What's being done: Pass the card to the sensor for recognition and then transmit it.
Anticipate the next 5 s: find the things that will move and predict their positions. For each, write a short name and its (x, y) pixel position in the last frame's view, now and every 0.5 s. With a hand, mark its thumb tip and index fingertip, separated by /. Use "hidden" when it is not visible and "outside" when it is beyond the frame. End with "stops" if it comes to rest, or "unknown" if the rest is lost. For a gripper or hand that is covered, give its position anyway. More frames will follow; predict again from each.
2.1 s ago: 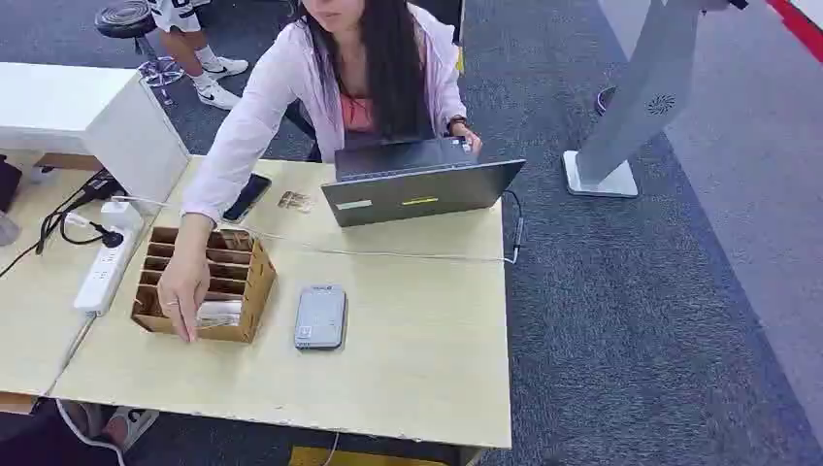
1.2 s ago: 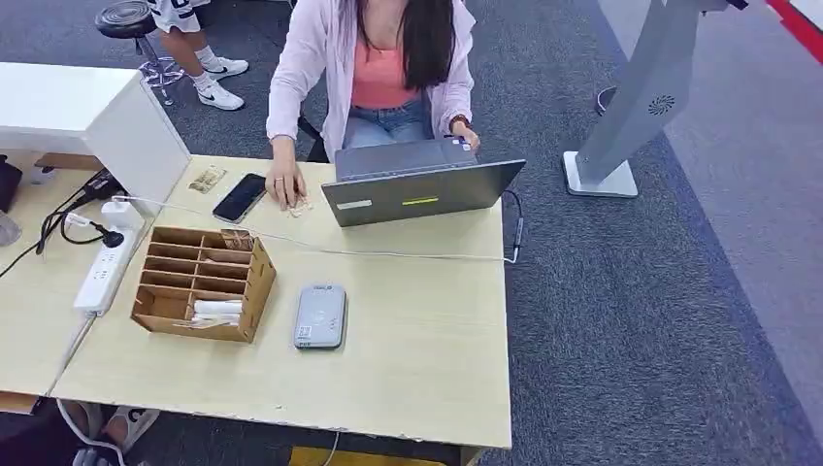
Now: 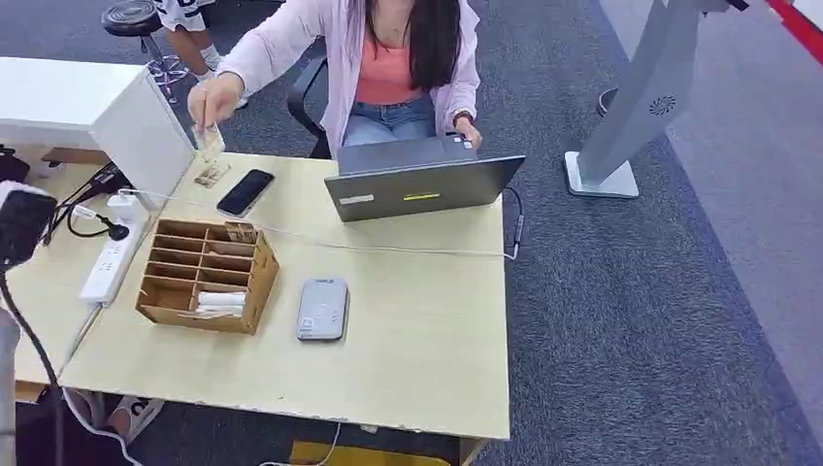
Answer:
tan printed card: (210, 140) (163, 141) (116, 141) (69, 142) (76, 142) (102, 144) (138, 151) (204, 171) (257, 203) (299, 243) (310, 255)
robot hand: outside outside outside (54, 157)/(18, 59) (70, 154)/(52, 86) (97, 153)/(88, 113) (134, 157)/(131, 138) (201, 178)/(199, 161) (252, 210)/(252, 194) (296, 248)/(298, 231) (309, 259)/(311, 242)
human hand on the left: (215, 121)/(207, 127) (176, 120)/(168, 124) (138, 118)/(129, 121) (99, 117)/(90, 118) (100, 130)/(97, 125) (193, 145)/(188, 148) (285, 161)/(277, 170) (316, 176)/(306, 183) stops

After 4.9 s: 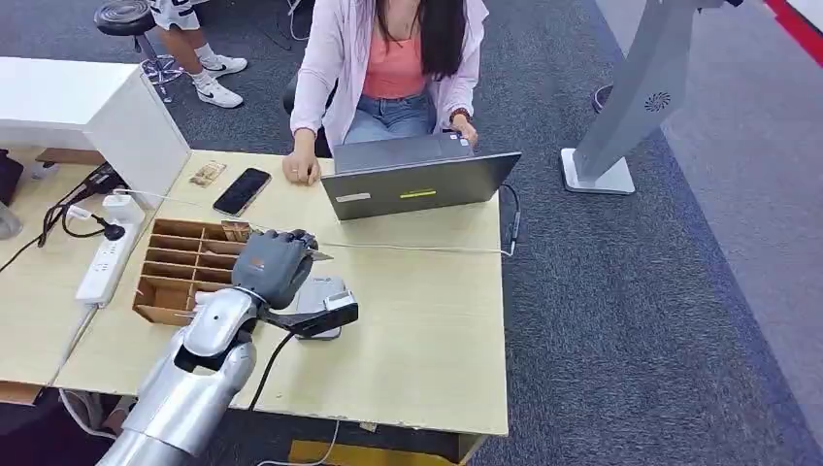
tan printed card: (310, 255) (310, 256) (310, 256) (310, 281) (316, 292) (316, 292) (255, 210) (190, 169) (138, 140) (135, 141) (183, 140)
robot hand: (309, 259)/(311, 242) (309, 260)/(311, 243) (309, 260)/(311, 243) (307, 286)/(312, 270) (314, 297)/(321, 279) (314, 297)/(321, 279) (259, 216)/(261, 201) (192, 175)/(190, 158) (133, 149)/(132, 133) (129, 152)/(128, 135) (139, 166)/(122, 122)
human hand on the left: (316, 176)/(306, 183) (316, 176)/(306, 183) (316, 176)/(306, 183) (316, 176)/(306, 183) (318, 176)/(307, 183) (318, 176)/(307, 183) (316, 176)/(306, 183) (215, 125)/(212, 153) (151, 133)/(148, 147) (147, 135)/(145, 149) (193, 129)/(188, 144)

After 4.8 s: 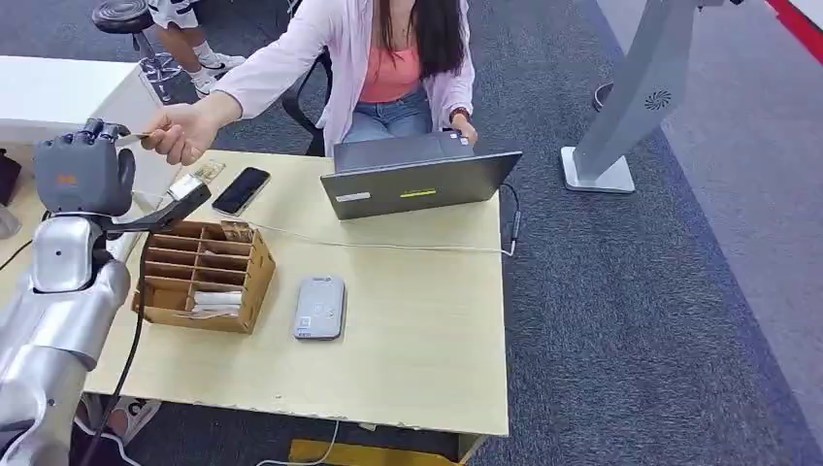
tan printed card: (135, 138) (256, 144) (284, 198) stops
robot hand: (126, 152)/(125, 130) (158, 188)/(117, 109) (201, 223)/(163, 145) (234, 309)/(222, 229) (236, 328)/(229, 249) (230, 330)/(222, 254) (225, 333)/(215, 258) (219, 331)/(206, 257) (213, 330)/(198, 256) (209, 329)/(192, 255) (208, 328)/(190, 255)
human hand on the left: (147, 130)/(145, 144) (262, 127)/(251, 144) (300, 184)/(287, 197) stops

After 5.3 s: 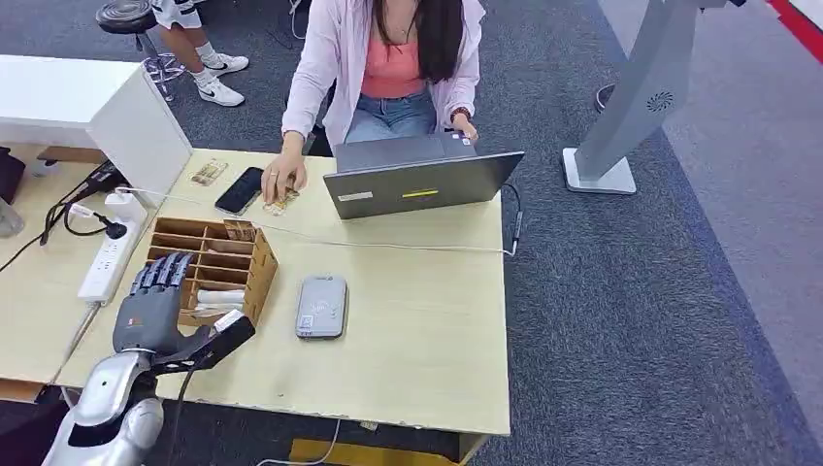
tan printed card: (204, 310) (204, 310) (204, 310) (204, 310) (204, 310) (206, 311) (209, 312) (208, 305) (193, 267) (181, 236) (159, 205)
wooden desk organizer: (206, 274) (206, 274) (206, 274) (206, 274) (206, 274) (204, 278) (200, 285) stops
robot hand: (207, 328)/(189, 255) (207, 328)/(189, 255) (207, 328)/(189, 255) (207, 328)/(189, 255) (207, 328)/(189, 255) (207, 325)/(194, 266) (206, 320)/(202, 286) (203, 308)/(205, 294) (188, 269)/(190, 255) (176, 237)/(177, 222) (154, 206)/(152, 190)
human hand on the left: (297, 188)/(282, 200) (297, 188)/(282, 200) (297, 188)/(282, 200) (297, 188)/(282, 200) (297, 188)/(282, 200) (297, 188)/(282, 200) (297, 188)/(282, 200) (296, 188)/(281, 200) (290, 187)/(275, 200) (279, 184)/(263, 198) (240, 161)/(219, 185)

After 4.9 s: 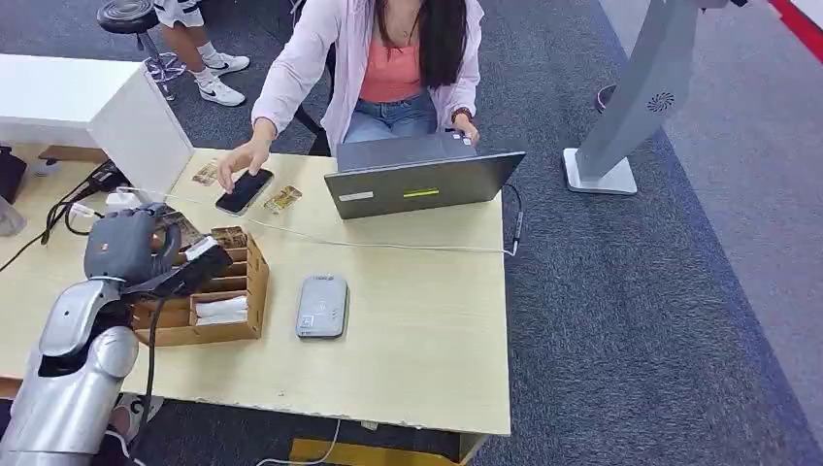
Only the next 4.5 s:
tan printed card: (179, 230) (78, 103) (77, 121) (109, 141) (210, 176) (297, 195) (300, 197) (301, 198) (295, 189) (285, 175)
robot hand: (174, 230)/(174, 216) (77, 108)/(68, 86) (77, 125)/(70, 103) (77, 134)/(66, 94) (77, 143)/(60, 75) (80, 152)/(63, 80) outside outside outside outside
human hand on the left: (252, 173)/(229, 191) (192, 116)/(180, 161) (122, 109)/(111, 129) (150, 130)/(135, 146) (227, 159)/(216, 177) (286, 190)/(270, 204) (254, 217)/(229, 228) (268, 207)/(245, 222) (299, 174)/(288, 192) (285, 162)/(278, 174)

